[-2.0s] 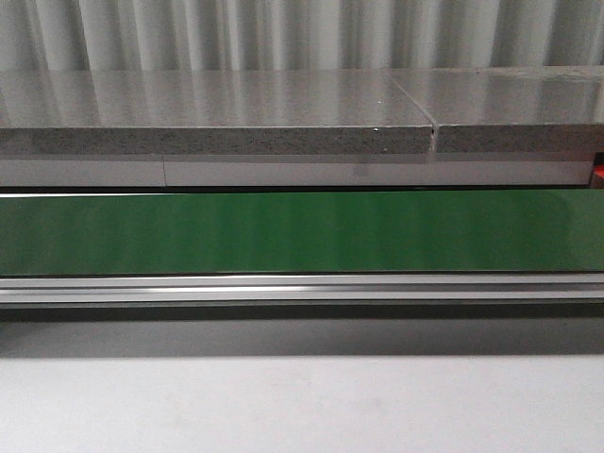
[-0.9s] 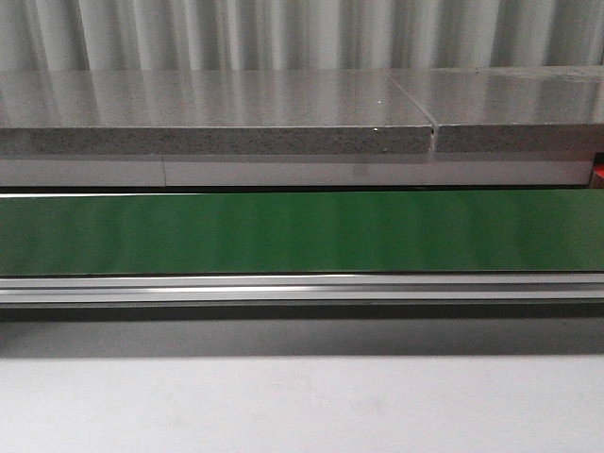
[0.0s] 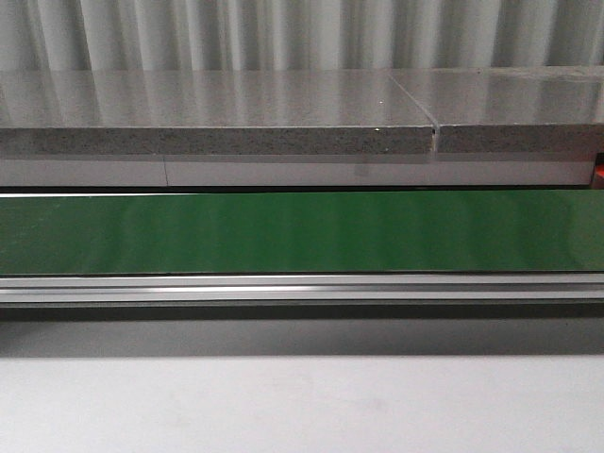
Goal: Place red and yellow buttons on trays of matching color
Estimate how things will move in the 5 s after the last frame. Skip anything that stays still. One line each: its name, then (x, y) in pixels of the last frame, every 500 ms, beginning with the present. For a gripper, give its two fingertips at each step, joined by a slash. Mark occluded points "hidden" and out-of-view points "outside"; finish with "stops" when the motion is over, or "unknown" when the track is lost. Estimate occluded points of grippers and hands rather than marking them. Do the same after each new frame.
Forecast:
red push button: hidden hidden hidden hidden hidden hidden (1, 225) (8, 208) (27, 199) (61, 198) (99, 197)

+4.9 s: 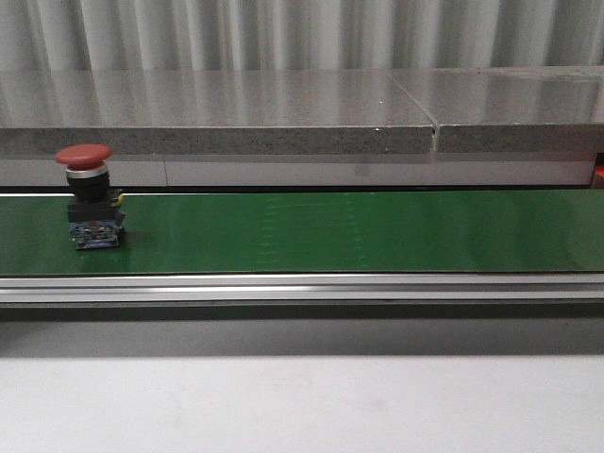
red push button: (92, 197) (131, 196) (164, 196) (198, 196) (235, 195) (272, 195) (309, 194) (345, 194) (378, 193) (418, 193) (457, 193)
yellow push button: hidden hidden hidden hidden hidden hidden hidden (9, 196) (29, 194) (66, 194) (102, 193)

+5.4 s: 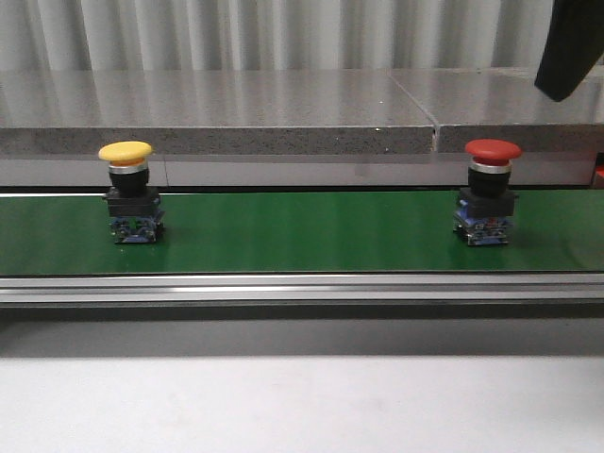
red push button: (488, 193) (513, 191) (530, 189) (593, 100) hidden hidden hidden hidden hidden hidden hidden
yellow push button: (131, 193) (166, 192) (200, 192) (235, 192) (268, 191) (305, 191) (342, 190) (379, 190) (412, 190) (447, 189) (485, 189)
black robot gripper: (553, 98)/(602, 93) (529, 136)/(578, 132) (512, 164)/(559, 160) (579, 67)/(602, 64) outside outside outside outside outside outside outside

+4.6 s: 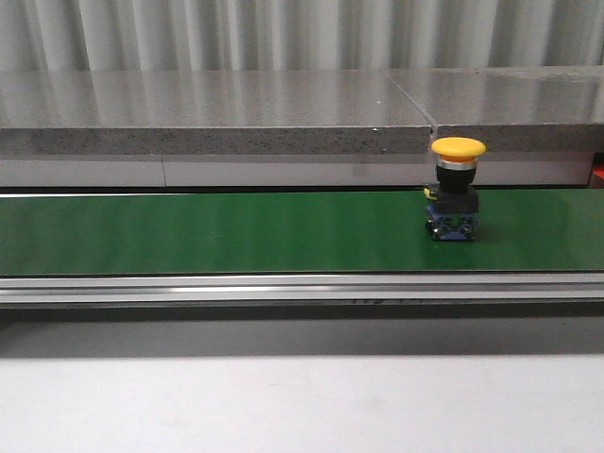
yellow push button: (454, 189) (493, 189) (531, 188) (569, 188) hidden hidden hidden hidden hidden hidden hidden

